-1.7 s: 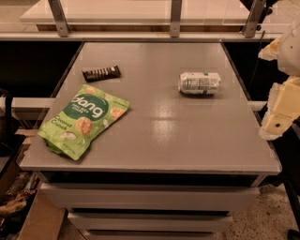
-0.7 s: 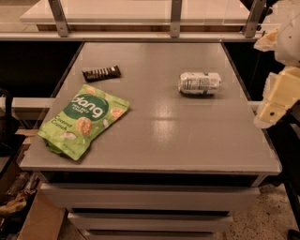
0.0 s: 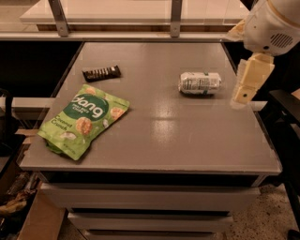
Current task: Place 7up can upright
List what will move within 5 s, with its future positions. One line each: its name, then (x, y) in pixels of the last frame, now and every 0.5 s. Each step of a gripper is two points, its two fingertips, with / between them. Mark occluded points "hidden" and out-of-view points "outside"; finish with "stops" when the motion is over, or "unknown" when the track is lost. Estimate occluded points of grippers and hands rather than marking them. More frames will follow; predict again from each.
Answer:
robot gripper: (237, 105)/(227, 37) (222, 105)/(210, 42) (213, 105)/(200, 46) (208, 105)/(194, 50) (202, 105)/(188, 53) (200, 107)/(186, 57) (198, 108)/(185, 60) (196, 108)/(183, 66) (190, 100)/(185, 80) (189, 99)/(184, 80) (188, 92)/(183, 73)

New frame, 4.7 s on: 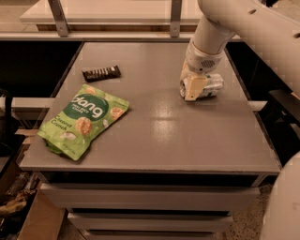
silver 7up can: (202, 87) (201, 78) (200, 69) (197, 64) (190, 65) (183, 66) (176, 68) (171, 71) (167, 75) (165, 78) (164, 81)
robot gripper: (189, 99)/(184, 80) (188, 89)/(183, 69) (186, 79)/(182, 59) (182, 71)/(179, 52) (175, 68)/(173, 50) (167, 66)/(166, 49) (160, 64)/(161, 47) (158, 65)/(160, 49) (156, 68)/(159, 51) (155, 71)/(159, 55) (154, 75)/(158, 58)

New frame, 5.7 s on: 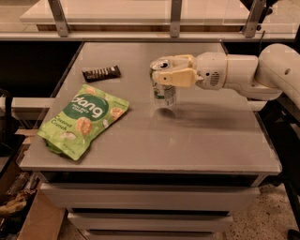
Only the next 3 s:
silver 7up can: (164, 83) (163, 85) (163, 86) (159, 87) stops
robot gripper: (155, 77)/(159, 60) (155, 78)/(159, 61) (154, 80)/(158, 63) (155, 84)/(162, 61) (156, 88)/(165, 59) (164, 94)/(172, 56) (168, 91)/(175, 53)

